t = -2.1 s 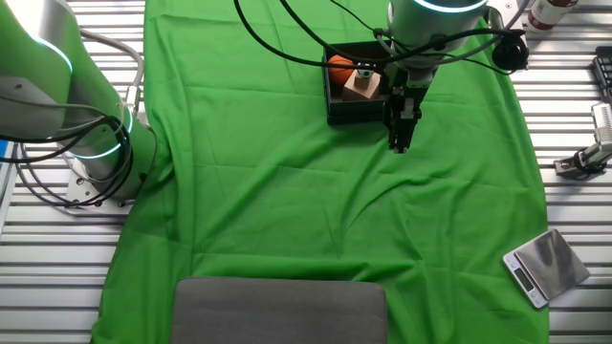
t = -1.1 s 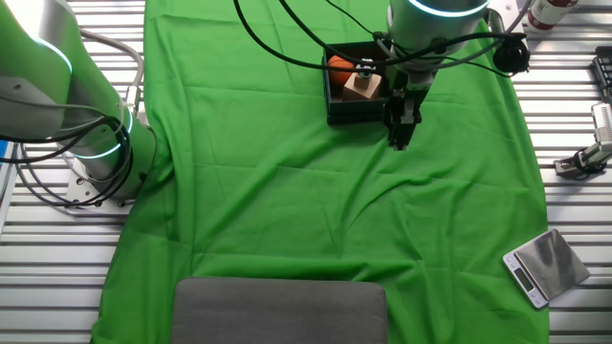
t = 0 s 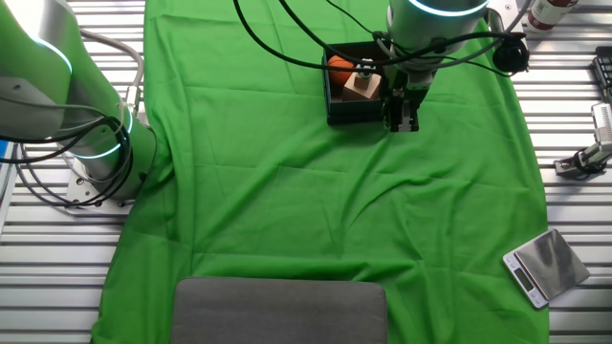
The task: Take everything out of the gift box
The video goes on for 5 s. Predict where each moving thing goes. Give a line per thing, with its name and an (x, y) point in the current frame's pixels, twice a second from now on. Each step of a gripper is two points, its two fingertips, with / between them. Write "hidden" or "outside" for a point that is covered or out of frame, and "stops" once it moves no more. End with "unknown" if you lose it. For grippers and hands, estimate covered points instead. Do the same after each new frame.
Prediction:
gripper: (390, 124)/(390, 125) (390, 125)/(390, 125) (390, 125)/(390, 125) (390, 124)/(390, 124) (417, 124)/(417, 124) (424, 119)/(424, 119) (419, 109)/(419, 109) (419, 109)/(419, 109) (419, 109)/(419, 109) (416, 105)/(416, 105) (389, 80)/(389, 80)

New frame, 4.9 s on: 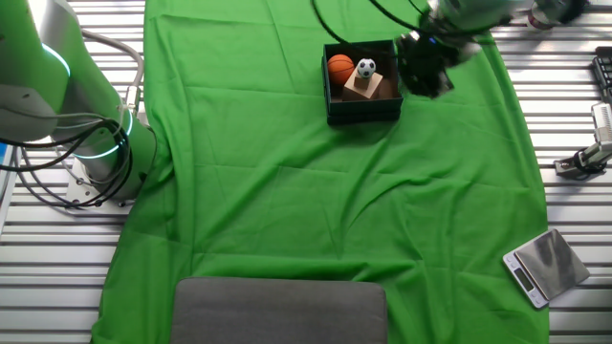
small soccer ball: (366, 68) (366, 68) (366, 68) (366, 68) (366, 68) (366, 68) (366, 68) (369, 61) (383, 69) (404, 92) (412, 109)
gripper: (403, 90)/(403, 90) (379, 70)/(381, 73) (369, 53)/(381, 76) (365, 50)/(378, 76) (360, 53)/(373, 78) (359, 53)/(371, 78) (361, 59)/(369, 76) (363, 59)/(369, 72) (373, 61)/(380, 75) (398, 88)/(408, 102) (405, 105)/(416, 119)

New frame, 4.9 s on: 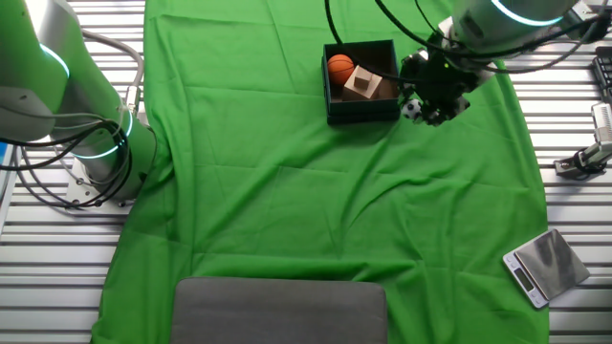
small soccer ball: (412, 109) (413, 109) (410, 111) (422, 139) (430, 162) (435, 176) (437, 180) (439, 184) (440, 189) (440, 194) (441, 200)
gripper: (405, 105)/(416, 119) (405, 105)/(416, 119) (405, 105)/(414, 120) (413, 134)/(424, 148) (426, 167)/(439, 180) (425, 170)/(437, 184) (429, 168)/(439, 184) (432, 178)/(442, 193) (434, 193)/(445, 208) stops

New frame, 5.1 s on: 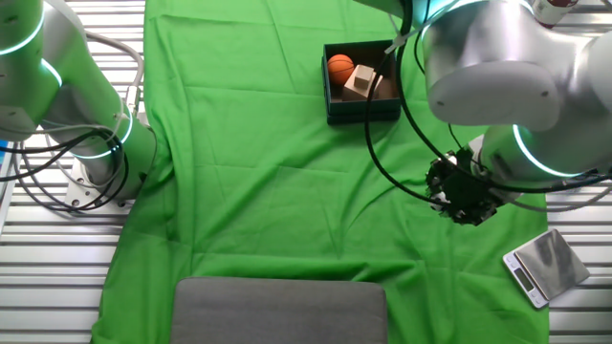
small soccer ball: (441, 201) (440, 208) (439, 216) (438, 219) (438, 221) stops
gripper: (432, 196)/(442, 211) (432, 196)/(442, 211) (432, 211)/(442, 225) (429, 215)/(439, 229) (430, 217)/(439, 231) (429, 218)/(439, 232) (429, 219)/(439, 232) (427, 205)/(448, 234) (426, 176)/(452, 214) (426, 159)/(443, 187) (431, 169)/(435, 175)

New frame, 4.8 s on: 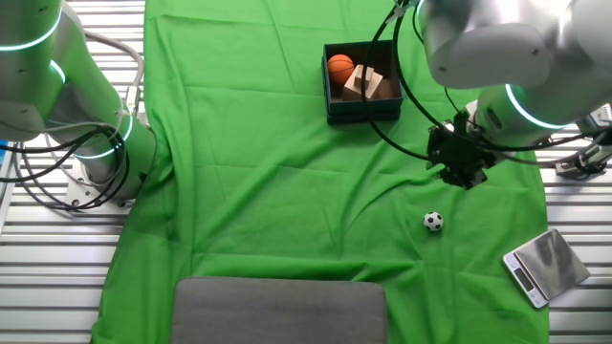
gripper: (429, 164)/(438, 180) (433, 172)/(433, 172) (433, 172)/(433, 172) (427, 158)/(427, 158) (402, 120)/(402, 120) (401, 113)/(401, 113) (400, 113)/(400, 113) (387, 92)/(387, 92) (366, 67)/(367, 68) (359, 61)/(370, 70) (348, 57)/(386, 83)

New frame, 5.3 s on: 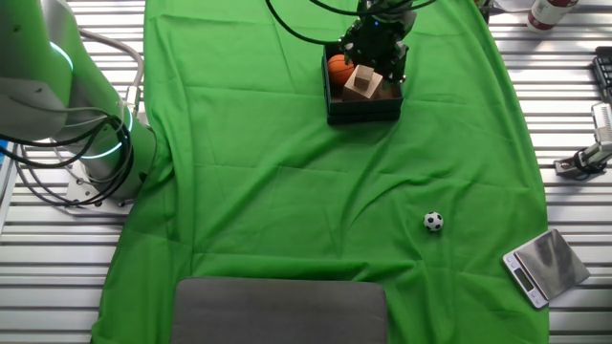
small wooden cube: (363, 77) (364, 78) (365, 78) (367, 73) (388, 84) (398, 101) (399, 109) (399, 110) (402, 121) (408, 152) (409, 161)
gripper: (350, 63)/(384, 86) (353, 68)/(380, 87) (361, 74)/(372, 83) (368, 69)/(379, 79) (389, 85)/(401, 94) (393, 106)/(407, 114) (393, 106)/(406, 115) (395, 105)/(406, 116) (400, 134)/(411, 146) (402, 158)/(415, 168) (402, 159)/(415, 170)

